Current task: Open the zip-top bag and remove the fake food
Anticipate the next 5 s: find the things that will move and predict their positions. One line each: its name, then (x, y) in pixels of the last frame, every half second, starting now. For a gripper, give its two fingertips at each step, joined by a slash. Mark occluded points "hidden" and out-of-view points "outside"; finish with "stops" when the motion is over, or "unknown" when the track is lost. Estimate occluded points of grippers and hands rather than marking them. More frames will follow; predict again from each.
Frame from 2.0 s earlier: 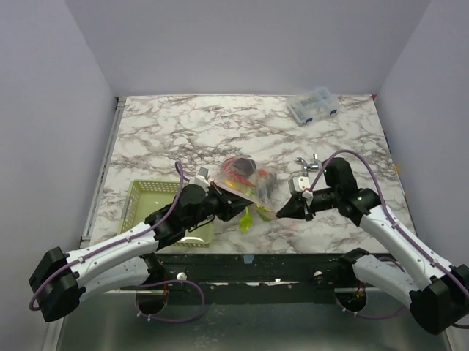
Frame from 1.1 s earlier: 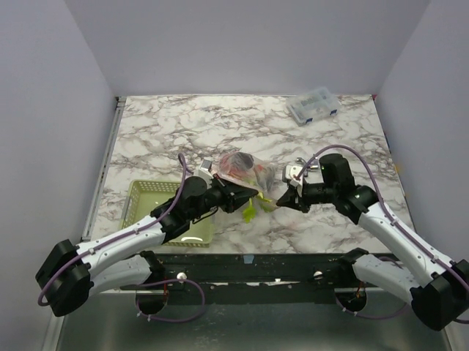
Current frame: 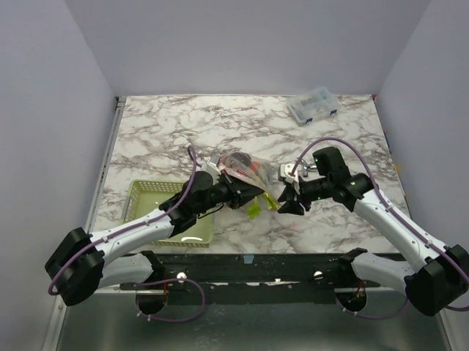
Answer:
clear zip-top bag: (246, 178) (247, 181) (247, 183) (248, 183) (248, 184) (248, 188) (245, 190) (245, 192) (258, 194) (256, 197) (233, 194)
fake celery stalk: (256, 194) (255, 196) (254, 199) (254, 197) (253, 196) (248, 200) (245, 204) (242, 207) (245, 209) (242, 211) (230, 213)
fake red chili pepper: (234, 167) (237, 174) (242, 178) (239, 175) (238, 173) (244, 175) (245, 177) (249, 179) (267, 186) (267, 187) (235, 180)
dark purple fake fruit: (240, 161) (238, 165) (240, 169) hidden hidden hidden hidden hidden (279, 189) (278, 193) (241, 185)
robot's left gripper: (263, 190)/(263, 190) (263, 191)/(263, 191) (265, 196)/(265, 196) (268, 192)/(268, 192) (264, 197)/(264, 197) (258, 203)/(258, 203) (252, 207)/(252, 207) (249, 211)/(249, 211) (246, 214)/(246, 214) (243, 216)/(243, 216) (240, 214)/(240, 214)
robot's right gripper: (278, 211)/(277, 201) (275, 209)/(275, 203) (272, 207)/(272, 207) (275, 210)/(273, 198) (282, 218)/(277, 194) (284, 215)/(276, 188) (266, 186)/(261, 159) (248, 180)/(246, 174) (260, 180)/(260, 180) (269, 182)/(268, 182) (276, 184)/(276, 184)

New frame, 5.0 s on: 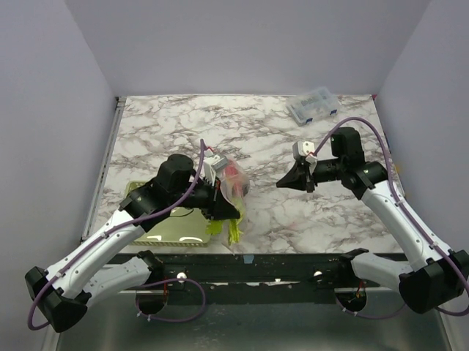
clear zip-top bag: (232, 194) (242, 196) (252, 199) (256, 202) (259, 203) (265, 201) (268, 196) stops
fake celery stalk: (230, 213) (237, 212) (243, 213) (243, 214) (243, 214) (244, 208) (246, 207) (241, 201) (234, 197) (220, 195) (208, 193)
fake red chili pepper: (234, 180) (244, 179) (259, 185) (267, 193) (273, 200) (275, 198) (278, 196) (276, 201) stops
fake yellow lemon: hidden hidden (254, 181) (257, 181) (262, 181) (266, 190) (269, 188) (268, 192) stops
dark purple fake fruit: (241, 185) (251, 186) (266, 194) (274, 198) (281, 200) (286, 197) (291, 195) (291, 200) (292, 204) stops
robot's left gripper: (240, 214)/(240, 214) (247, 212)/(247, 212) (255, 217)/(255, 217) (253, 219)/(254, 219) (242, 217)/(242, 218) (250, 213)/(250, 213) (247, 215)/(248, 215) (243, 202)/(243, 202) (240, 197)/(240, 197) (225, 192)/(225, 193) (212, 194)/(212, 194)
robot's right gripper: (276, 184)/(276, 184) (269, 195)/(264, 169) (255, 189)/(246, 161) (250, 192)/(250, 191) (255, 190)/(255, 190) (259, 185)/(259, 185) (263, 180)/(263, 179) (267, 187)/(267, 186) (268, 192)/(268, 191) (269, 191)/(269, 191) (274, 188)/(274, 188)

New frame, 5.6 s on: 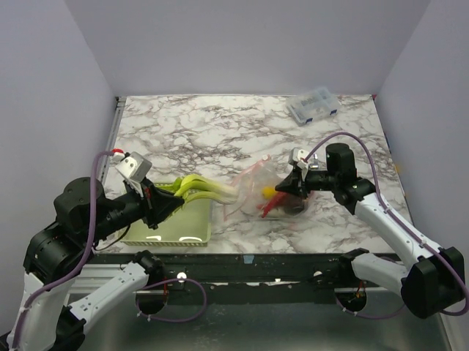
fake celery stalk: (193, 191) (162, 189) (144, 188) (146, 191) (146, 187) (155, 184) (172, 182) (162, 189) (159, 194) (160, 201) (159, 203)
green plastic basket: (166, 213) (166, 213) (166, 208) (168, 196) stops
robot's left gripper: (184, 198)/(184, 198) (161, 191)/(161, 191) (141, 194)/(141, 194) (134, 195)/(134, 195) (134, 189)/(135, 189) (162, 180)/(162, 180) (167, 182)/(168, 182) (156, 188)/(156, 188) (147, 192)/(161, 189) (131, 187)/(159, 180) (122, 183)/(152, 177)

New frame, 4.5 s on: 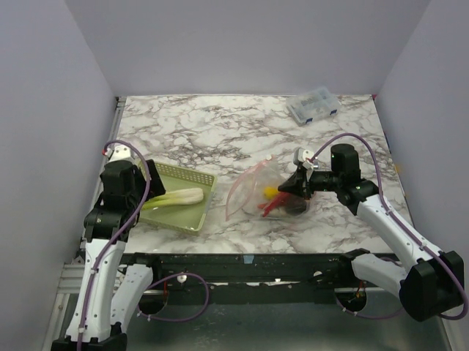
clear zip-top bag: (267, 192) (267, 192) (268, 193) (268, 194) (268, 195) (268, 195) (269, 195) (272, 196) (275, 197) (279, 197) (282, 198)
robot's left gripper: (131, 187)/(159, 180) (122, 183)/(152, 176) (168, 179)/(190, 182) (213, 195)/(227, 205) (230, 198)/(238, 202) (242, 201)/(245, 202) (254, 203)/(257, 204) (263, 207)/(268, 208) (264, 210)/(272, 213) (263, 213)/(273, 216) (261, 214)/(272, 218)

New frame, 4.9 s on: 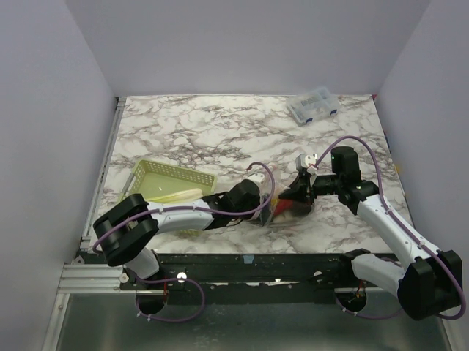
clear zip-top bag: (281, 197) (284, 198) (282, 198) (280, 198) (278, 199) (276, 199) (273, 199) stops
fake red chili pepper: (281, 206) (281, 207) (276, 206) (272, 206) (268, 207) (262, 207) (253, 205) (243, 201) (231, 194) (220, 190) (208, 188)
robot's left gripper: (261, 214)/(272, 218) (263, 213)/(272, 216) (266, 212)/(268, 213) (257, 213)/(258, 214) (252, 218)/(253, 219) (244, 220)/(246, 221) (234, 215)/(236, 216) (220, 211)/(222, 212) (205, 205)/(207, 206) (193, 199)/(194, 200) (182, 197)/(183, 198)

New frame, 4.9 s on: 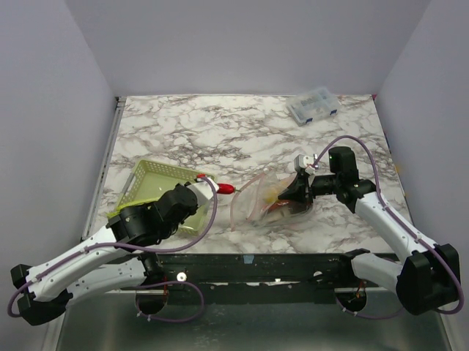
fake red chili pepper: (213, 188) (190, 187) (176, 188) (163, 189) (156, 190) (153, 191) stops
robot's left gripper: (184, 196)/(186, 197) (166, 193)/(167, 194) (158, 190)/(159, 191) (156, 185)/(157, 186) (155, 184)/(159, 188) (154, 184)/(162, 190) (149, 175)/(173, 189) (169, 175)/(195, 185) (198, 189)/(216, 193) (219, 206)/(230, 201) (233, 216)/(243, 210)

